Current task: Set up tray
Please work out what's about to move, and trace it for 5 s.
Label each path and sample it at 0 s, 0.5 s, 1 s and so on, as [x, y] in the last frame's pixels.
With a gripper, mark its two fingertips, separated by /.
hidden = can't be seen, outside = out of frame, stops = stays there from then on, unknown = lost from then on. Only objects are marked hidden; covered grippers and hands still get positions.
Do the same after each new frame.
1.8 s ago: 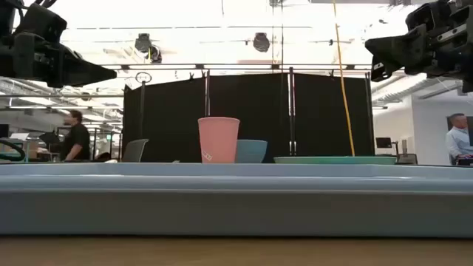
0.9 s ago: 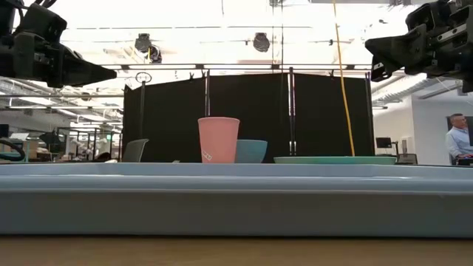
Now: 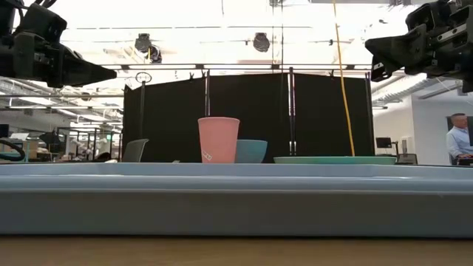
teal plate: [335, 163] [335, 163] [335, 163] [335, 163] [335, 163] [335, 163] [335, 163] [335, 163] [335, 163] [334, 161] [327, 149]
robot's right gripper: [366, 59]/[366, 59] [366, 59]/[366, 59] [366, 57]/[366, 57] [366, 57]/[366, 57] [357, 47]/[357, 47] [337, 75]/[338, 76] [342, 114]/[354, 114] [355, 140]/[368, 139] [350, 155]/[363, 156] [353, 172]/[365, 172] [359, 171]/[360, 171]

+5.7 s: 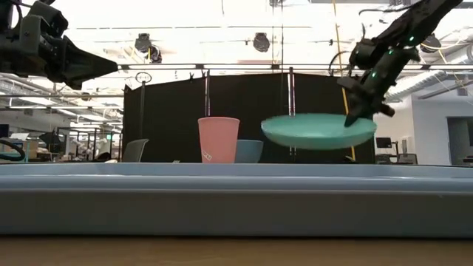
teal plate: [319, 132] [330, 88] [343, 62] [357, 107] [359, 151] [361, 157] [363, 162] stops
robot's left gripper: [118, 66]/[117, 64] [118, 66]/[117, 64] [118, 66]/[117, 64] [118, 66]/[117, 64] [118, 67]/[117, 65] [118, 67]/[117, 65] [118, 67]/[117, 65] [118, 67]/[117, 65] [118, 69]/[117, 67] [117, 75]/[116, 73] [119, 81]/[119, 78]
robot's right gripper: [345, 127]/[345, 127] [340, 90]/[340, 90] [335, 80]/[335, 80] [324, 105]/[324, 105] [313, 135]/[313, 135] [310, 137]/[310, 137] [314, 147]/[313, 148] [311, 142]/[309, 145] [274, 73]/[277, 77] [265, 75]/[267, 76] [273, 68]/[273, 68]

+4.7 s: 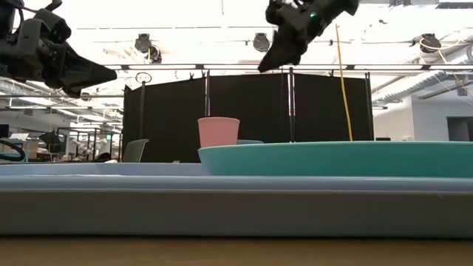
blue bowl: [239, 154] [239, 154] [239, 154] [239, 154] [239, 154] [239, 154] [240, 154] [241, 154] [246, 129] [253, 89] [261, 48]
robot's left gripper: [117, 75]/[116, 73] [122, 72]/[123, 70] [169, 68]/[171, 67] [211, 111]/[215, 109] [223, 124]/[234, 123] [219, 142]/[229, 141] [214, 153]/[224, 153] [226, 153]/[229, 153] [230, 135]/[230, 135] [236, 93]/[236, 93] [261, 63]/[261, 63]
robot's right gripper: [260, 69]/[260, 70] [291, 88]/[291, 88] [306, 94]/[306, 94] [306, 90]/[306, 90] [305, 89]/[305, 89] [304, 86]/[304, 86] [302, 83]/[302, 83] [302, 83]/[302, 83] [301, 81]/[301, 81] [305, 89]/[305, 89] [331, 64]/[331, 64]

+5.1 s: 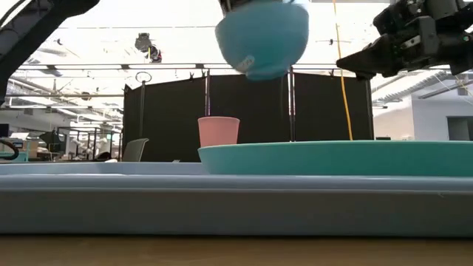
blue bowl: [262, 40] [286, 47] [315, 92] [324, 101] [335, 110] [349, 120] stops
robot's left gripper: [269, 54]/[269, 54] [301, 54]/[301, 54] [307, 96]/[307, 96] [312, 121]/[312, 121] [320, 133]/[320, 133] [329, 129]/[332, 124] [274, 24]/[271, 14] outside [156, 51]/[156, 51] [138, 73]/[138, 73] [139, 78]/[138, 78]
robot's right gripper: [336, 62]/[336, 62] [341, 66]/[341, 66] [341, 69]/[341, 69] [341, 71]/[341, 71] [341, 73]/[341, 73] [341, 74]/[341, 74] [341, 74]/[341, 74] [345, 67]/[345, 67] [345, 66]/[345, 66] [345, 66]/[345, 66] [313, 67]/[313, 67]

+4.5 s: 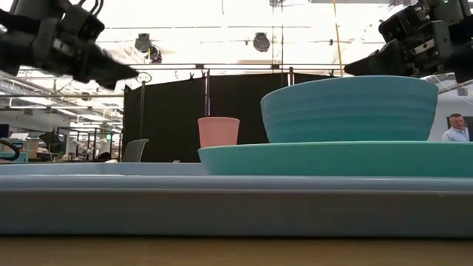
pink cup: [219, 143] [219, 143] [219, 143] [219, 143] [219, 143] [219, 143] [220, 134] [207, 124] [194, 113] [187, 108] [190, 113]
robot's right gripper: [345, 66]/[345, 66] [313, 67]/[313, 67] [266, 71]/[262, 72] [235, 80]/[227, 77] [232, 115]/[223, 114] [226, 130]/[218, 128] [224, 120]/[224, 120] [218, 41]/[217, 41] [197, 55]/[197, 55] [187, 79]/[187, 79] [189, 86]/[189, 86]

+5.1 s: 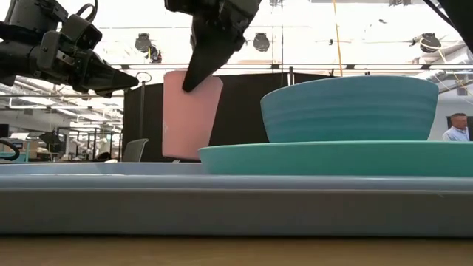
pink cup: [191, 115] [196, 135] stops
robot's left gripper: [139, 79]/[138, 78] [139, 79]/[138, 78] [139, 79]/[138, 78] [139, 79]/[138, 78] [139, 79]/[138, 78] [139, 80]/[138, 79] [139, 80]/[138, 79] [137, 94]/[136, 93] [77, 120]/[73, 113] [55, 148]/[40, 137] [51, 168]/[42, 161]
robot's right gripper: [189, 88]/[189, 88] [193, 109]/[193, 109] [195, 113]/[195, 114] [190, 103]/[190, 108] outside outside outside [353, 32]/[353, 32] [360, 24]/[360, 24] [366, 20]/[366, 20] [366, 21]/[366, 21]

